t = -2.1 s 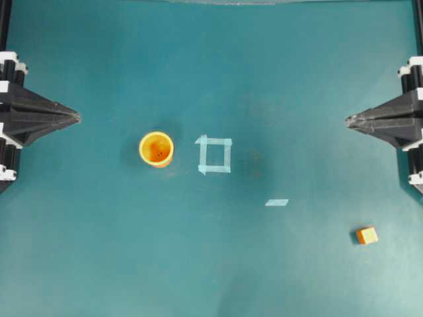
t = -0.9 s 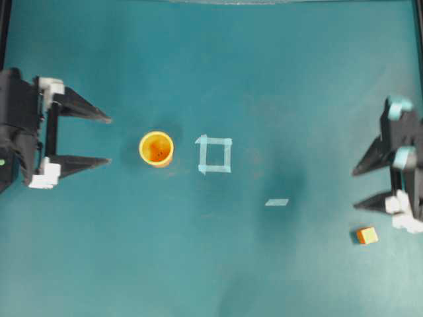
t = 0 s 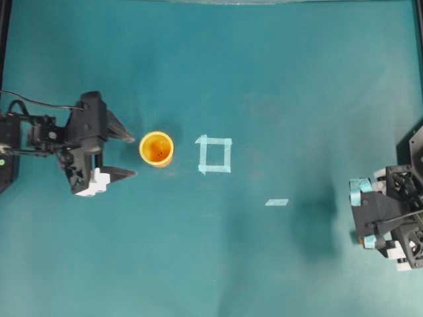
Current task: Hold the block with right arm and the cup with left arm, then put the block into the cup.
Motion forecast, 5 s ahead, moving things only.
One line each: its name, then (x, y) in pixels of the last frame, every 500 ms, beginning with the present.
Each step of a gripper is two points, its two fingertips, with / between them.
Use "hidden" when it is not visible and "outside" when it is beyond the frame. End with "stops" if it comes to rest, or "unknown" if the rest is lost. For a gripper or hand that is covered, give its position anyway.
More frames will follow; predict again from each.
orange cup: (157, 149) (162, 152) (170, 149) (204, 163) (228, 165) (228, 167) stops
small orange block: (367, 236) (367, 236) (367, 236) hidden hidden (276, 183) hidden hidden hidden hidden hidden
robot's left gripper: (134, 135)/(136, 176) (165, 139)/(168, 179) (176, 139)/(179, 170) (218, 155)/(219, 188) (238, 158)/(239, 191) (237, 162)/(238, 196) stops
robot's right gripper: (377, 252)/(366, 206) (376, 250)/(365, 205) (377, 248)/(366, 204) (372, 256)/(360, 213) (372, 254)/(363, 220) (313, 239)/(307, 207) (236, 176)/(238, 143) (224, 171)/(227, 139) (224, 179)/(228, 135) stops

